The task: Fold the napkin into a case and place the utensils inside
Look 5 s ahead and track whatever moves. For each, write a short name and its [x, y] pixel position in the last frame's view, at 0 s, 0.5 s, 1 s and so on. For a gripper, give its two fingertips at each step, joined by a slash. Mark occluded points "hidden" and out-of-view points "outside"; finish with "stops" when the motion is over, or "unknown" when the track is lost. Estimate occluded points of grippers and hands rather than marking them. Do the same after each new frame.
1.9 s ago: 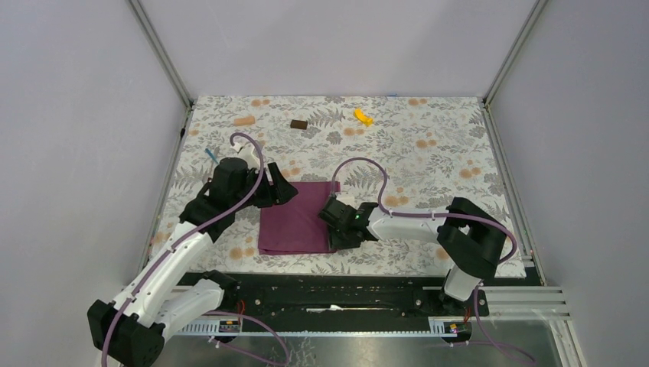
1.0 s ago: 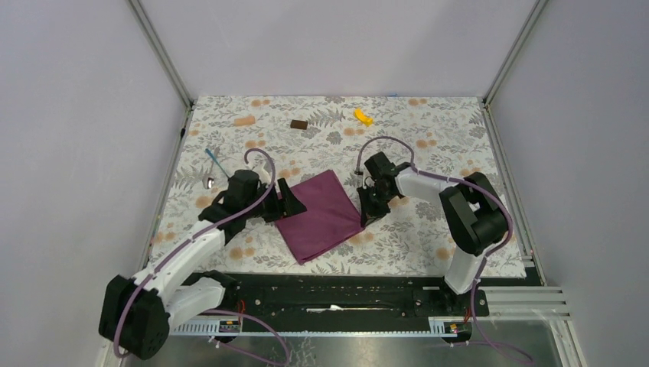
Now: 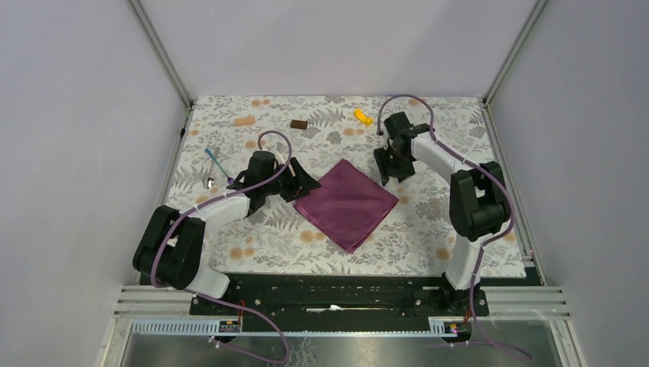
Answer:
robot's left gripper: [309, 191]/[320, 184] [310, 193]/[315, 191] [303, 203]/[306, 202] [304, 195]/[310, 192] [300, 205]/[304, 203] [298, 204]/[305, 200] [265, 183]/[279, 176] [259, 197]/[273, 189] [262, 200]/[275, 192] [262, 200]/[275, 191] [269, 208]/[281, 197]
robot's right gripper: [383, 185]/[398, 182] [338, 156]/[339, 156] [336, 169]/[336, 169] [342, 165]/[349, 167] [379, 202]/[381, 204] [376, 198]/[389, 201] [344, 237]/[359, 225] [344, 252]/[351, 242] [345, 254]/[353, 243] [347, 249]/[351, 244] [350, 245]/[350, 245]

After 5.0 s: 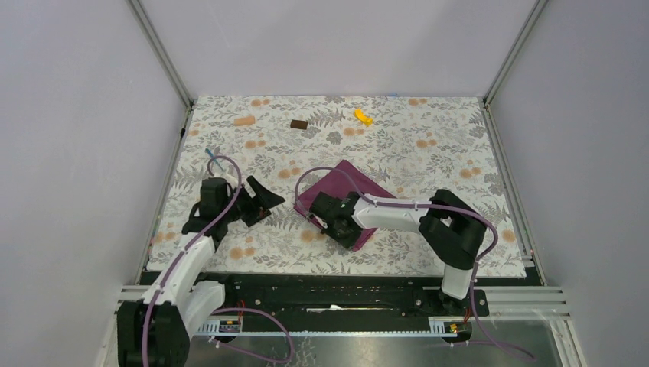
purple cloth napkin: [346, 205] [346, 205] [347, 204] [347, 203] [347, 203] [343, 208] [335, 214] [320, 224] [332, 227] stops
robot's left gripper: [271, 211]/[283, 199] [296, 231]/[305, 211] [304, 222]/[308, 203] [305, 215]/[308, 201] [298, 206]/[302, 197] [303, 202]/[306, 195] [295, 200]/[295, 200] [272, 209]/[272, 209] [289, 203]/[289, 203] [291, 197]/[302, 193] [286, 195]/[308, 188]
robot's right gripper: [350, 245]/[350, 245] [347, 245]/[347, 245] [346, 239]/[346, 239] [346, 237]/[346, 237] [347, 240]/[347, 240] [347, 241]/[347, 241] [329, 253]/[329, 253] [304, 266]/[304, 266] [322, 262]/[322, 262] [328, 266]/[328, 266] [329, 267]/[329, 267]

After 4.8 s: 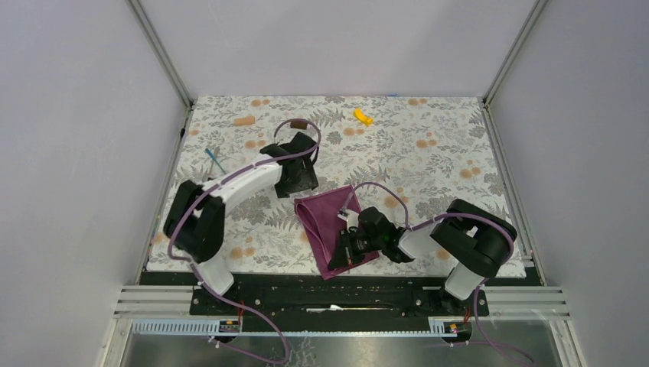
purple cloth napkin: [336, 229] [337, 230] [338, 230] [340, 230] [342, 230] [343, 231] [343, 231] [344, 230] [347, 230] stops
robot's left gripper: [289, 195]/[310, 188] [289, 203]/[308, 198] [302, 203]/[306, 202] [312, 201]/[312, 201] [316, 197]/[316, 197] [318, 195]/[318, 195] [318, 195]/[318, 195] [318, 195]/[319, 195] [309, 187]/[322, 184] [312, 201]/[321, 201] [322, 199]/[323, 199]
robot's right gripper: [329, 266]/[329, 266] [330, 267]/[330, 267] [330, 267]/[330, 267] [332, 264]/[335, 264] [331, 254]/[342, 251] [323, 227]/[337, 225] [315, 208]/[327, 207] [322, 201]/[322, 201] [329, 205]/[329, 205] [333, 203]/[334, 204] [333, 202]/[336, 203]

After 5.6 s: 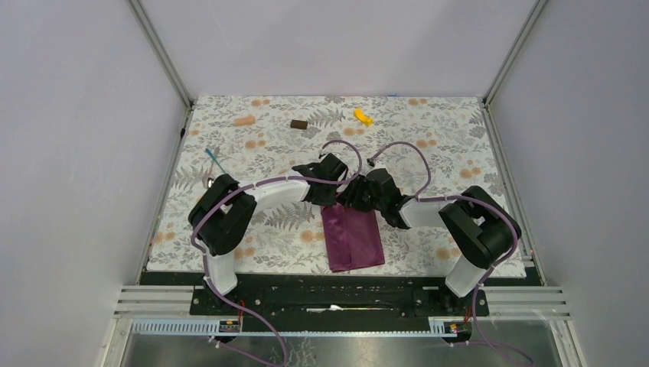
robot's left gripper: [327, 203]/[328, 203] [326, 203]/[331, 204] [326, 203]/[331, 204] [325, 204]/[335, 205] [330, 192]/[332, 192] [331, 198]/[331, 198] [332, 198]/[332, 198] [333, 197]/[333, 197] [333, 197]/[333, 197] [332, 195]/[336, 194] [326, 186]/[342, 185]
robot's right gripper: [337, 198]/[346, 201] [341, 191]/[347, 193] [331, 191]/[331, 191] [335, 193]/[335, 193] [335, 192]/[335, 192] [332, 197]/[336, 198] [320, 229]/[322, 230] [323, 249]/[324, 249] [326, 267]/[327, 267] [331, 250]/[341, 250] [375, 234]/[390, 240]

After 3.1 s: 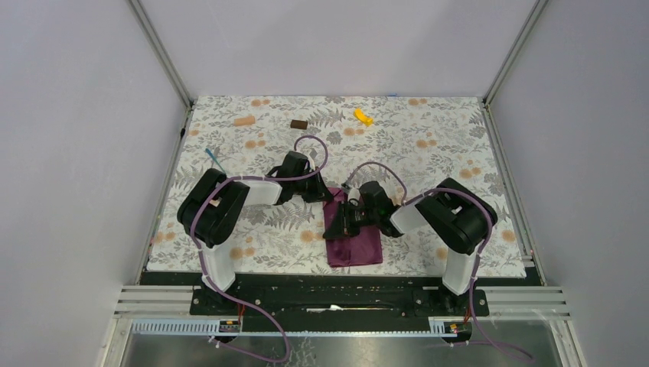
robot's left gripper: [332, 198]/[332, 198] [333, 197]/[333, 197] [333, 197]/[333, 197] [329, 193]/[339, 192] [332, 196]/[348, 198] [360, 244]/[381, 253] [363, 247]/[382, 255] [370, 249]/[373, 251] [365, 247]/[365, 247] stops
robot's right gripper: [323, 236]/[324, 236] [324, 254]/[326, 254] [325, 269]/[327, 269] [353, 225]/[368, 228] [376, 239]/[384, 242] [377, 228]/[395, 237] [411, 210]/[432, 226] [401, 213]/[423, 227] [371, 216]/[386, 229] [364, 211]/[372, 221] [366, 206]/[371, 211]

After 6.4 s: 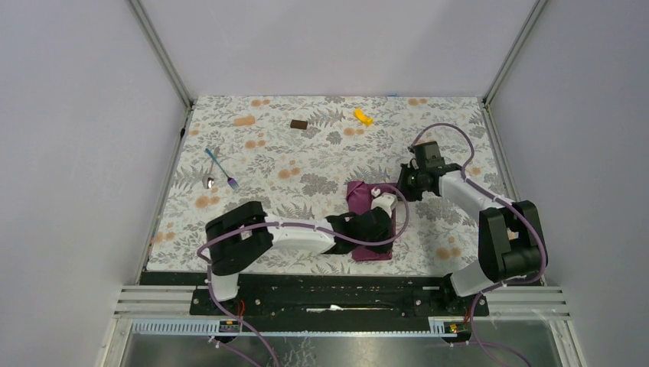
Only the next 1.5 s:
purple cloth napkin: [371, 222] [362, 224] [348, 228] [343, 226]
robot's left gripper: [392, 244]/[392, 244] [381, 245]/[381, 245] [368, 248]/[368, 248] [344, 249]/[353, 254]
robot's right gripper: [392, 198]/[392, 198] [375, 199]/[375, 199] [355, 202]/[355, 202] [349, 197]/[349, 197]

